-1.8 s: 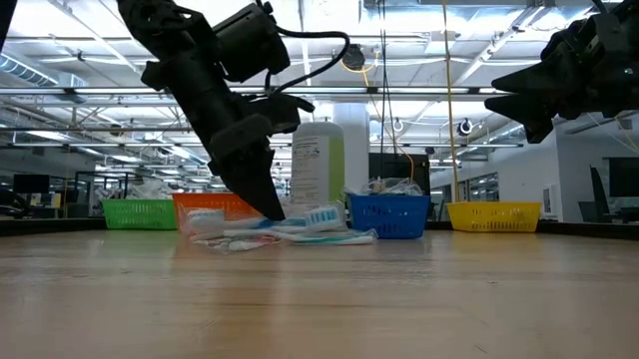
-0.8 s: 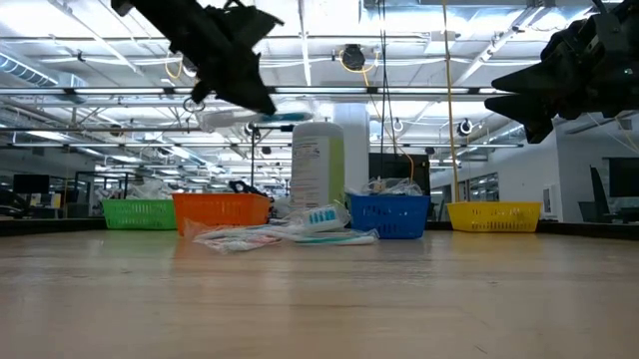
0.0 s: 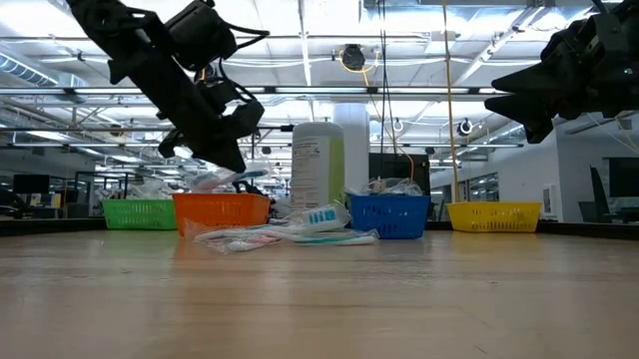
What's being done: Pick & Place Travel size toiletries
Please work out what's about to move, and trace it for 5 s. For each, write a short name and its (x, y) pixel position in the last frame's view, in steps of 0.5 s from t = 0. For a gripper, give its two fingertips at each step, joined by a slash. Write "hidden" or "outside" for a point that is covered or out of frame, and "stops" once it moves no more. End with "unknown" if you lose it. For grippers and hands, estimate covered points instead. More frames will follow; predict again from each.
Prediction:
wrapped blue toothbrush: (230, 179) (230, 190) (231, 201) stops
wrapped white toothbrush: (272, 226) (272, 226) (272, 226) (272, 226) (270, 227) (267, 222) (262, 168) (238, 99) (221, 157) (218, 178) (222, 193)
robot's left gripper: (247, 168)/(247, 168) (245, 168)/(256, 165) (310, 86)/(312, 73) (328, 180)/(330, 178) (323, 216)/(324, 218) (321, 219)/(321, 220) (344, 144)/(345, 142) (276, 76)/(279, 75) (256, 142)/(258, 141) (251, 158)/(257, 155) (247, 158)/(260, 154)

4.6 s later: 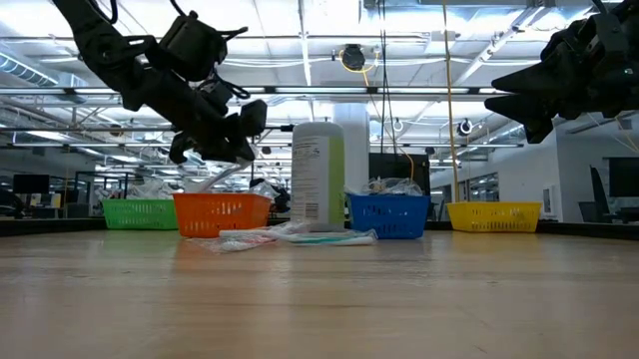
wrapped white toothbrush: (218, 179) (223, 196) (226, 202) stops
wrapped green toothbrush: (301, 237) (301, 237) (301, 237) (301, 237) (301, 237) (301, 235) (305, 223) (311, 218) (324, 234) stops
robot's left gripper: (250, 158)/(257, 155) (245, 159)/(262, 153) (293, 89)/(309, 72) (325, 73)/(331, 63) (319, 220)/(319, 229) (310, 240)/(314, 247) (311, 244)/(312, 246) (334, 173)/(335, 172) (332, 99)/(333, 96) (327, 219)/(330, 222) (322, 252)/(324, 256)

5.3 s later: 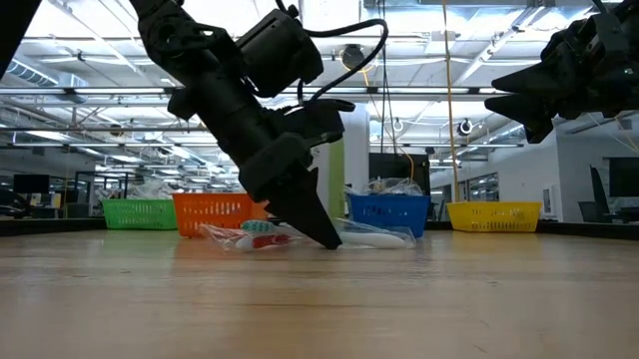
wrapped green toothbrush: (326, 235) (311, 110) (282, 129) (257, 156) (245, 180) (236, 197) stops
wrapped red toothbrush: (263, 238) (263, 238) (263, 238) (263, 238) (263, 238) (263, 238) (263, 238) (263, 238) (268, 238) (264, 237) (284, 156)
robot's left gripper: (322, 254)/(322, 255) (350, 114)/(350, 113) (316, 94)/(316, 94) (270, 158)/(271, 158) (258, 169)/(264, 165) (268, 153)/(279, 142) (304, 138)/(309, 118) (286, 193)/(296, 187) (278, 251)/(297, 245) (274, 254)/(280, 250) (292, 168)/(292, 167)

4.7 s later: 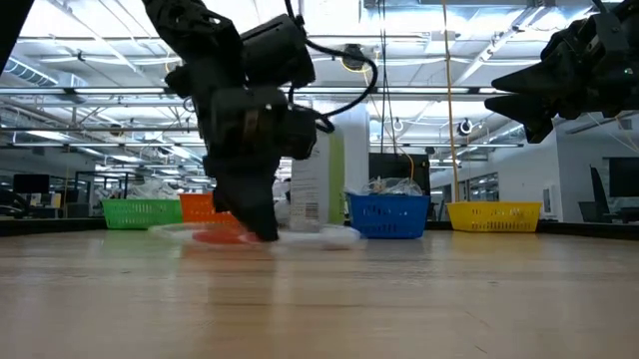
wrapped red toothbrush: (257, 236) (290, 117) (255, 124) (234, 157) (231, 170) (230, 197) stops
robot's left gripper: (274, 238)/(274, 238) (310, 92)/(310, 91) (265, 107)/(265, 107) (241, 154)/(243, 153) (244, 156)/(246, 155) (237, 158)/(251, 152) (252, 112)/(263, 86) (209, 14)/outside (177, 56)/(166, 34) (170, 69)/(160, 48) (174, 98)/(162, 79)

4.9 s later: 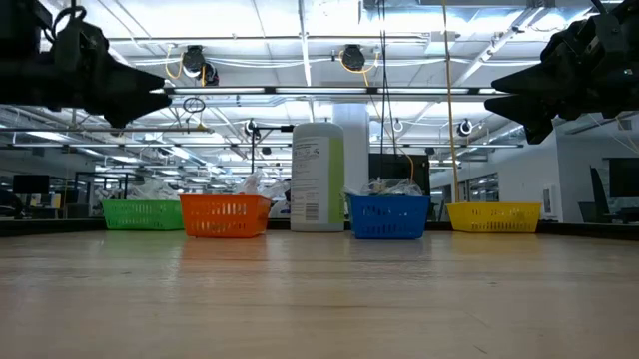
robot's left gripper: (175, 100)/(168, 82) (167, 87)/(146, 64) (168, 106)/(153, 90) (170, 110)/(157, 95) (171, 105)/(158, 96) stops

